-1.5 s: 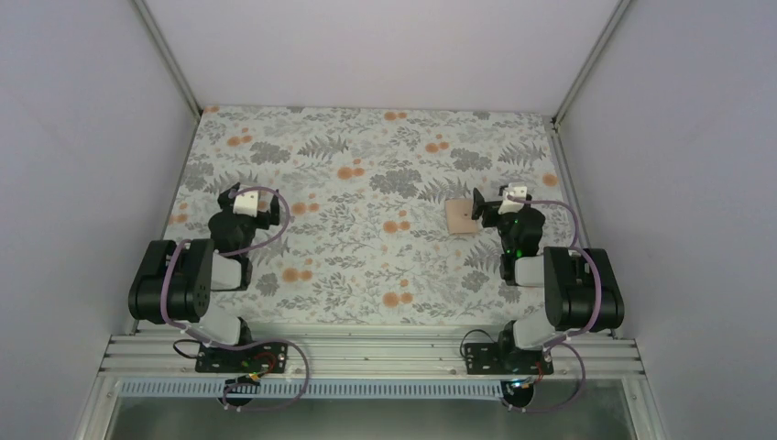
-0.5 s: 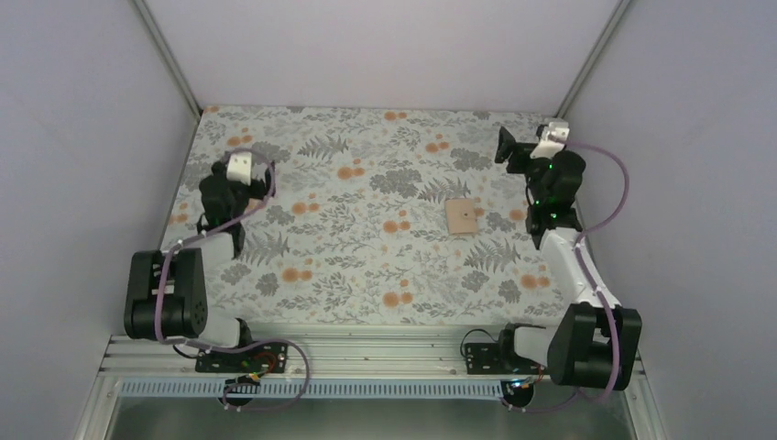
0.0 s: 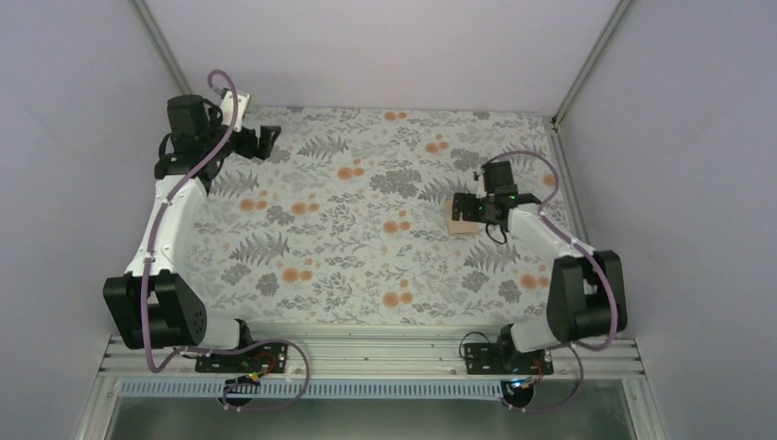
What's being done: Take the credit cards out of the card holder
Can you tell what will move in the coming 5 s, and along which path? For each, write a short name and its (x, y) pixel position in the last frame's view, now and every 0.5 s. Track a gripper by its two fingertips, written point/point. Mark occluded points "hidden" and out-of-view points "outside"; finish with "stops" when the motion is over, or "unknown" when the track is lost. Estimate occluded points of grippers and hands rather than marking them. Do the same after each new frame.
beige card holder: (461, 216) (461, 216) (461, 216) (433, 191) (372, 147) (333, 146) (330, 168) (337, 190) (342, 201) (347, 199) (352, 188)
robot's left gripper: (244, 114)/(280, 128) (251, 136)/(284, 149) (255, 140)/(287, 153) (255, 141)/(286, 155) (321, 126)/(343, 149) (329, 132)/(333, 136) (330, 146)/(333, 150) (338, 168)/(339, 174) (345, 180)/(345, 185) (337, 165)/(344, 206) (346, 191)/(346, 194)
robot's right gripper: (454, 206)/(487, 210) (448, 227)/(482, 227) (448, 220)/(472, 220) (430, 208)/(453, 209) (348, 154)/(370, 150) (319, 166)/(340, 157) (330, 191)/(358, 167) (349, 209)/(358, 168) (347, 195)/(348, 182) (355, 192)/(356, 187) (362, 184)/(363, 178)

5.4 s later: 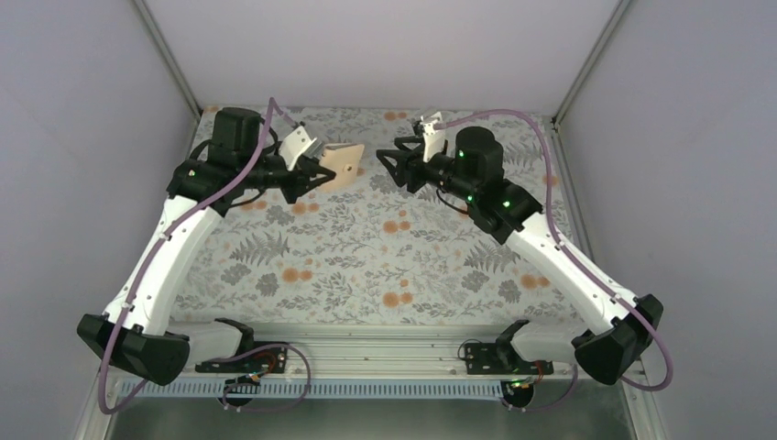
beige card holder: (340, 165) (318, 155) (318, 152) (318, 150) (316, 150) (316, 151) (322, 164) (331, 192) (332, 202) stops
robot's left gripper: (331, 170)/(333, 173) (312, 161)/(315, 163) (311, 157)/(314, 159) (312, 158)/(314, 159) (308, 156)/(311, 158) (311, 159)/(313, 161) (314, 161)/(316, 163) (325, 192)/(326, 196) (326, 206)/(325, 210) stops
robot's right gripper: (378, 151)/(395, 141) (362, 163)/(378, 157) (332, 166)/(347, 160) (325, 156)/(335, 153) (319, 150)/(325, 148) (347, 150)/(348, 150) (387, 161)/(407, 153) (361, 202)/(372, 167) (360, 202)/(364, 170) (351, 203)/(354, 175) (359, 203)/(363, 172)

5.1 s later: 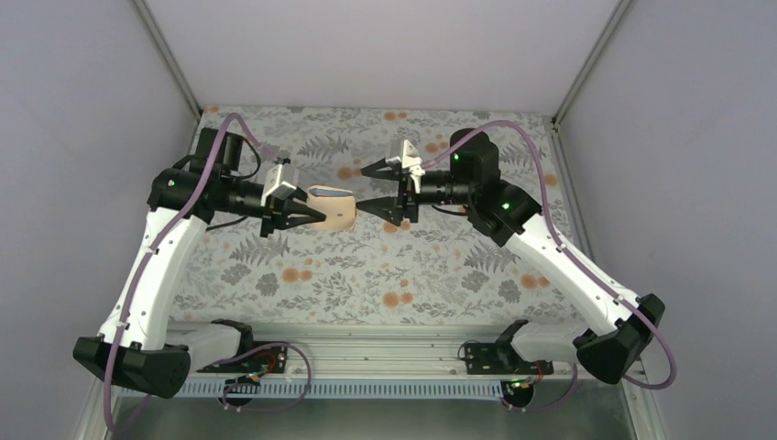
beige card holder: (331, 208) (330, 210) (329, 203) (325, 202) (337, 181) (346, 188) (343, 193) (345, 191) (346, 188) (345, 181) (337, 167)
robot's left gripper: (325, 210)/(325, 214) (325, 212)/(324, 216) (324, 206)/(324, 210) (326, 194)/(326, 214) (315, 160)/(333, 191) (307, 159)/(328, 186) (296, 151)/(313, 186) (318, 166)/(323, 200) (333, 183)/(332, 187) (328, 177)/(328, 177) (320, 169)/(320, 169)
robot's right gripper: (357, 204)/(361, 172) (348, 213)/(349, 179) (346, 208)/(345, 195) (343, 204)/(343, 203) (351, 174)/(351, 173) (351, 181)/(351, 181) (355, 196)/(355, 196) (364, 195)/(364, 194) (367, 199)/(367, 198) (370, 187)/(372, 180) (336, 188)/(362, 158)

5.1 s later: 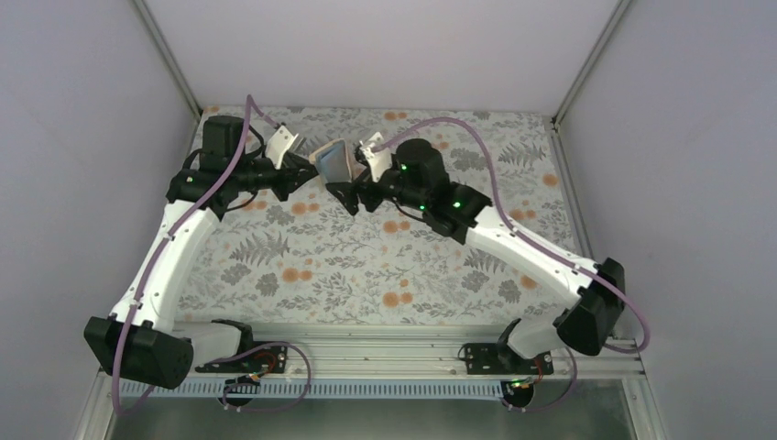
beige card holder: (335, 164) (333, 158) (334, 160) (334, 162) (338, 165) (346, 170) (351, 173) (349, 178) (344, 179) stops
robot's left gripper: (319, 169)/(320, 169) (317, 167)/(317, 167) (319, 170)/(319, 170) (321, 174)/(321, 174) (320, 173)/(320, 173) (324, 177)/(327, 183) (322, 173)/(326, 181) (330, 172)/(336, 188) (331, 175)/(331, 176) stops
robot's right gripper: (328, 184)/(357, 156) (321, 164)/(356, 146) (337, 162)/(353, 154) (328, 173)/(359, 154) (332, 173)/(351, 161) (346, 178)/(358, 167) (355, 187)/(361, 173) (347, 193)/(351, 179) (359, 183)/(376, 159) (367, 191)/(388, 164) (358, 209)/(366, 178)

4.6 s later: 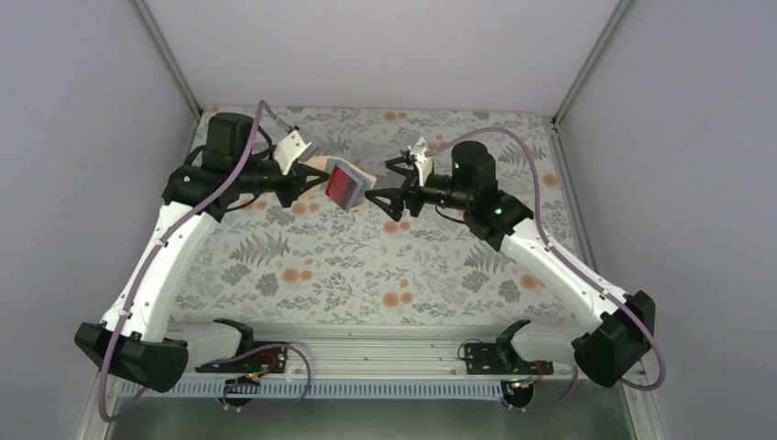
red credit card: (340, 186) (341, 188) (342, 190) (341, 190) (340, 190) (338, 192) (336, 193) (333, 196) (332, 198) (330, 200) (328, 193)
robot's left gripper: (327, 174)/(327, 174) (329, 178)/(329, 178) (311, 158)/(325, 175) (309, 153)/(314, 161) (328, 178)/(331, 185) (330, 182)/(332, 190) (328, 184)/(329, 184) (325, 186)/(325, 186) (323, 189)/(323, 189) (322, 192)/(322, 192) (319, 184)/(319, 184)
robot's right gripper: (366, 193)/(386, 164) (357, 205)/(364, 179) (362, 188)/(363, 185) (372, 174)/(375, 173) (352, 189)/(353, 187) (348, 194)/(349, 191) (346, 193)/(347, 188) (348, 206)/(351, 193) (351, 200)/(352, 197) (355, 204)/(356, 201) (358, 204)/(359, 201)

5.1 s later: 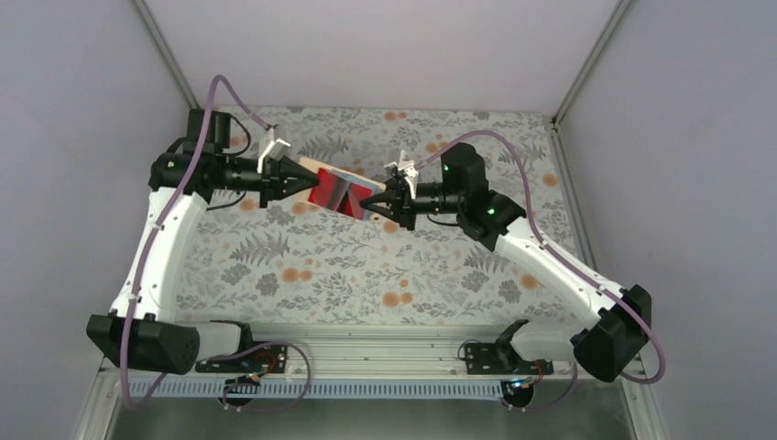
beige card holder: (341, 190) (340, 192) (339, 194) (341, 196) (340, 197) (340, 198) (342, 196) (343, 196) (349, 192) (365, 177) (378, 165)
red credit card: (325, 190) (334, 198) (340, 205) (341, 204) (339, 204) (336, 203) (343, 204) (339, 203) (324, 191) (306, 176) hidden
robot's left gripper: (317, 179)/(317, 179) (319, 186)/(319, 187) (321, 186)/(322, 196) (329, 190)/(330, 199) (332, 198)/(332, 198) (325, 196)/(325, 196) (330, 193)/(331, 204) (337, 199)/(337, 199) (319, 188)/(319, 188) (282, 174)/(282, 174) (301, 213)/(301, 213)
robot's right gripper: (361, 202)/(361, 199) (359, 203)/(360, 200) (357, 205)/(357, 202) (357, 204)/(357, 200) (357, 205)/(357, 202) (360, 206)/(360, 203) (361, 206)/(361, 202) (361, 206)/(361, 203) (370, 203)/(370, 200) (392, 182)/(394, 179) (405, 171)/(407, 169)

